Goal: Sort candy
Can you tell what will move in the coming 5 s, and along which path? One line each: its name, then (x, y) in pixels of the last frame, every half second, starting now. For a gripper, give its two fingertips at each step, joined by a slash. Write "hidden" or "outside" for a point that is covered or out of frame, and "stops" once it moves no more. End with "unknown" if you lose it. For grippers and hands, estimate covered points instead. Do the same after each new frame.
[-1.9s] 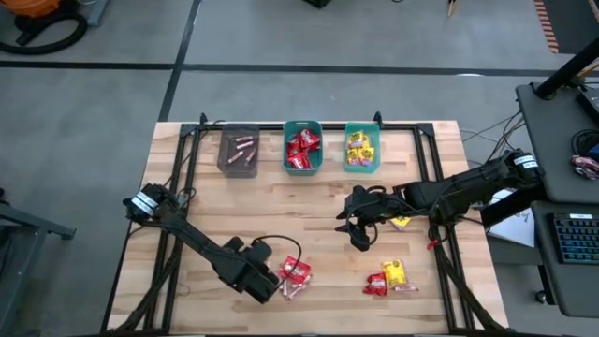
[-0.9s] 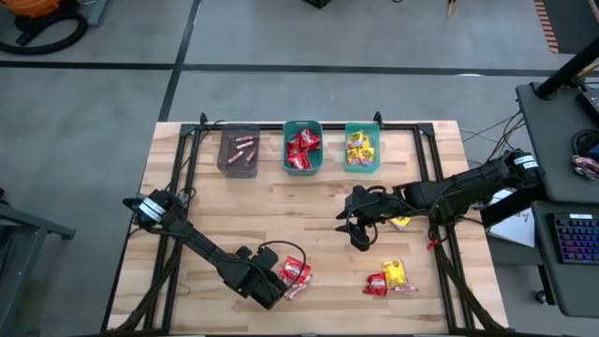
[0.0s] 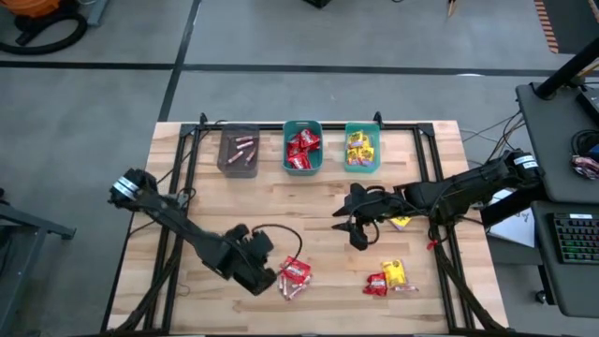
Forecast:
robot's left gripper: (266, 252)/(266, 252) (259, 209)/(259, 209) (246, 159)/(246, 159) (235, 140)/(236, 140) (230, 137)/(235, 141) (238, 142)/(243, 146) (261, 177)/(264, 183) (271, 206)/(272, 212) (271, 214)/(273, 221) (273, 210)/(275, 217) (274, 208)/(276, 215)
robot's right gripper: (333, 227)/(333, 216) (329, 205)/(330, 194) (334, 186)/(336, 176) (334, 186)/(336, 176) (334, 186)/(337, 177) (336, 187)/(338, 178) (339, 192)/(342, 183) (366, 214)/(371, 208) (394, 217)/(401, 211) (388, 223)/(398, 216) (390, 216)/(392, 214)

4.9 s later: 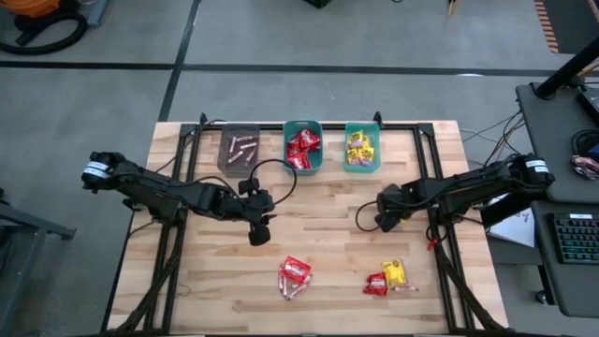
yellow and purple candy packet: (398, 215) hidden (340, 212) (336, 175) (362, 133) (366, 139) hidden hidden hidden hidden hidden
robot's left gripper: (274, 208)/(276, 215) (276, 211)/(277, 217) (284, 221)/(285, 226) (283, 217)/(283, 223) (274, 190)/(275, 196) (276, 188)/(277, 193) (274, 183)/(276, 188) (273, 184)/(274, 189) (265, 191)/(267, 196) (256, 224)/(257, 229) (260, 250)/(259, 255)
robot's right gripper: (390, 217)/(394, 214) (373, 215)/(373, 215) (337, 215)/(337, 215) (328, 171)/(328, 171) (360, 136)/(360, 136) (360, 138)/(360, 138) (362, 139)/(366, 138) (357, 139)/(363, 136) (325, 145)/(330, 138) (337, 206)/(338, 200) (342, 256)/(342, 250)

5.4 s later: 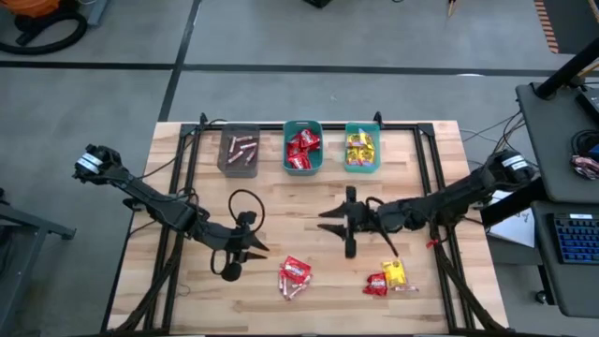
pink candy roll: (281, 281) (281, 281) (281, 281) (280, 280) (278, 277) (277, 275) (277, 274) (276, 271) (274, 258) (276, 233) (269, 222)
robot's left gripper: (268, 252)/(266, 257) (264, 270)/(264, 275) (273, 276)/(275, 281) (279, 271)/(281, 276) (269, 263)/(272, 268) (269, 269)/(272, 274) (272, 271)/(278, 280) (272, 273)/(273, 275) (263, 262)/(263, 262) (274, 235)/(274, 235) (274, 223)/(274, 223)
robot's right gripper: (318, 224)/(319, 216) (333, 269)/(335, 264) (341, 267)/(344, 260) (342, 267)/(344, 260) (341, 265)/(343, 258) (340, 263)/(342, 257) (340, 264)/(342, 257) (339, 264)/(341, 258) (326, 263)/(327, 256) (302, 244)/(301, 237) (288, 223)/(287, 214)

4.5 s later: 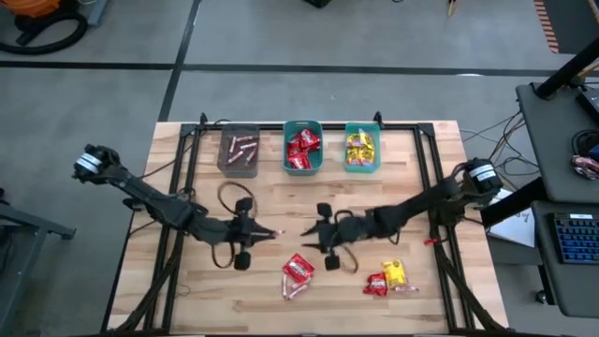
pink candy roll: (276, 233) (269, 222) (278, 226) (280, 225) hidden hidden hidden hidden (284, 216) stops
robot's left gripper: (274, 235)/(274, 235) (274, 223)/(274, 223) (286, 226)/(286, 226) (286, 224)/(286, 224) (285, 224)/(285, 224) (271, 221)/(271, 221) (268, 222)/(268, 222) (267, 223)/(267, 223) (262, 210)/(262, 211) (275, 210)/(277, 221) (281, 216)/(281, 218)
robot's right gripper: (302, 244)/(301, 237) (288, 223)/(287, 214) (284, 223)/(282, 209) (285, 223)/(283, 211) (285, 226)/(284, 214) (304, 235)/(302, 225) (296, 242)/(294, 235) (295, 238)/(295, 236) (290, 220)/(290, 218) (283, 216)/(283, 214) (283, 217)/(283, 215)

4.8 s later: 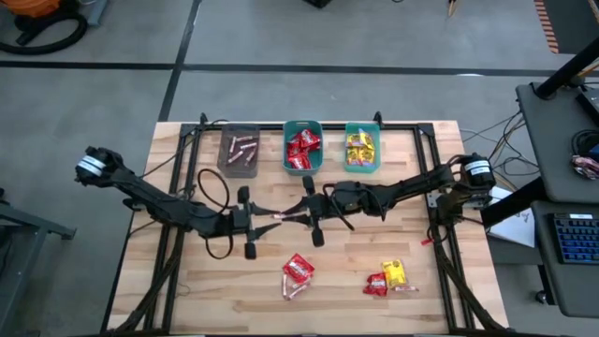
pink candy roll: (282, 216) (281, 215) (275, 207) (265, 197) hidden hidden hidden hidden hidden hidden hidden
robot's left gripper: (280, 213)/(281, 222) (280, 214)/(280, 216) (278, 209)/(278, 209) (256, 170)/(256, 170) (236, 151)/(237, 152) (233, 151)/(237, 154) (255, 167)/(258, 171) (269, 190)/(271, 195) (270, 191)/(273, 197) (271, 188)/(273, 194) (270, 185)/(273, 191)
robot's right gripper: (283, 217)/(282, 215) (283, 218)/(283, 214) (285, 222)/(283, 207) (287, 211)/(288, 196) (289, 213)/(291, 198) (290, 213)/(292, 198) (317, 232)/(319, 220) (353, 259)/(361, 250) (387, 278)/(401, 270) (387, 265)/(397, 259) (384, 253)/(385, 252)

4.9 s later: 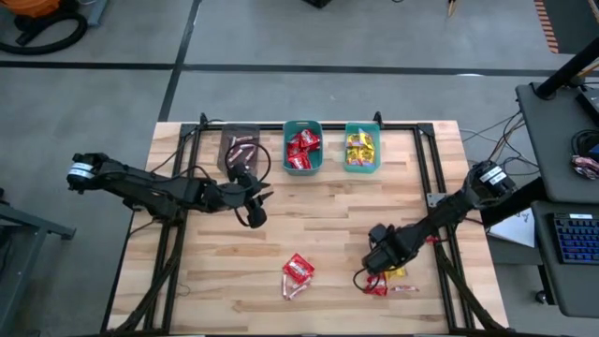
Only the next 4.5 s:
yellow candy packet: (395, 268) (391, 259) (393, 261) (393, 261) (394, 261) (394, 261) hidden hidden (352, 153) (357, 146)
robot's left gripper: (270, 186)/(273, 191) (271, 193)/(274, 199) (277, 208)/(278, 213) (263, 206)/(264, 208) (247, 204)/(247, 206) (242, 207)/(242, 209) (240, 205)/(239, 208) (239, 203)/(238, 205) (238, 193)/(238, 195) (238, 189)/(238, 191)
robot's right gripper: (387, 256)/(387, 256) (376, 237)/(376, 237) (379, 243)/(379, 243) (383, 258)/(390, 252) (388, 263)/(399, 255) (385, 268)/(398, 261) (385, 265)/(396, 258) (384, 244)/(385, 244) (338, 183)/(339, 182) (354, 139)/(355, 139)

